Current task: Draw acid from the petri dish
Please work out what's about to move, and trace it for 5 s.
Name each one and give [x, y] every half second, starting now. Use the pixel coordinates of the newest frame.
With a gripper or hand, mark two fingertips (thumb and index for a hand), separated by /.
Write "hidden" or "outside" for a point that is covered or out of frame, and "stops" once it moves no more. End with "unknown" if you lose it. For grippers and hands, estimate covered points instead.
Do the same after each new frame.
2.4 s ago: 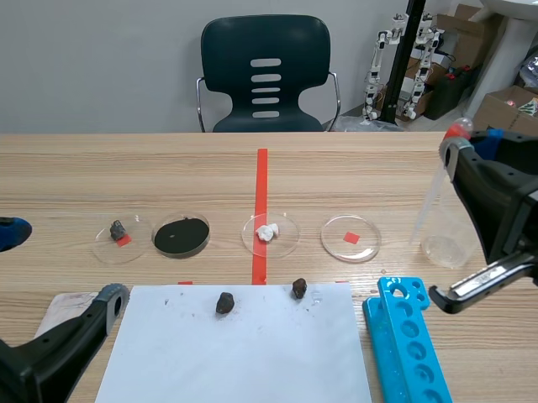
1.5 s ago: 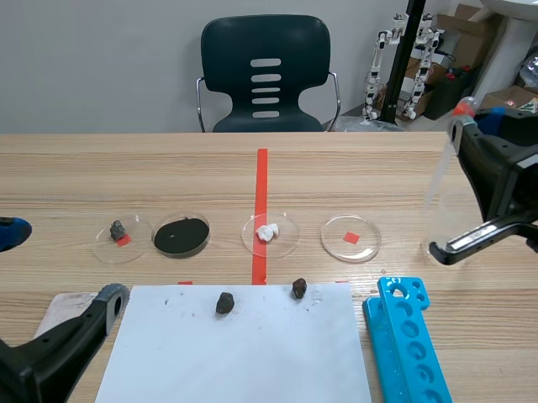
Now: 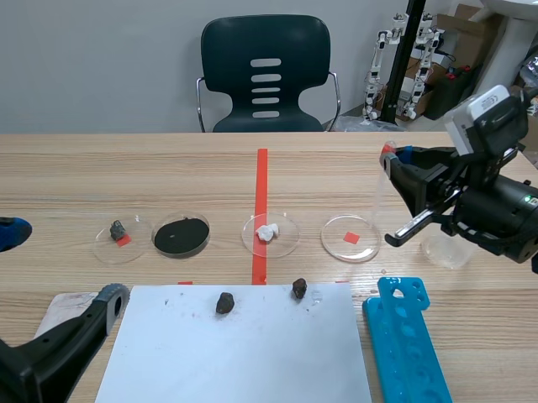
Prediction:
clear plastic pipette with red tape: [382, 180] [372, 194] [367, 197] [366, 200] stops
right robot hand: [386, 159]/[393, 154] [374, 173]/[381, 169] [369, 175]/[376, 170] [368, 176]/[375, 172] stops
robot's right gripper: [390, 157]/[391, 157] [378, 171]/[379, 170] [373, 171]/[375, 170] [372, 174]/[374, 173] [372, 177]/[373, 177] stops

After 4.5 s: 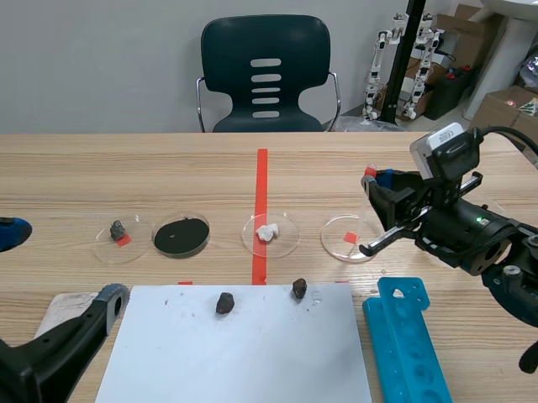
clear plastic pipette with red tape: [365, 203] [365, 203] [365, 203] [365, 203] [368, 205] [372, 190] [375, 180] [371, 182] [375, 175] stops
right robot hand: [366, 180]/[374, 175] [366, 180]/[374, 175] [366, 180]/[374, 175] [366, 180]/[374, 175] [370, 181]/[378, 175] [375, 167]/[385, 162] [379, 158]/[389, 153] [374, 161]/[384, 155] [377, 153]/[388, 147] stops
robot's right gripper: [370, 178]/[376, 175] [370, 178]/[376, 175] [370, 178]/[375, 175] [370, 178]/[376, 175] [373, 179]/[379, 176] [375, 160]/[382, 156] [383, 158]/[390, 154] [376, 162]/[383, 158] [382, 150]/[390, 146] stops

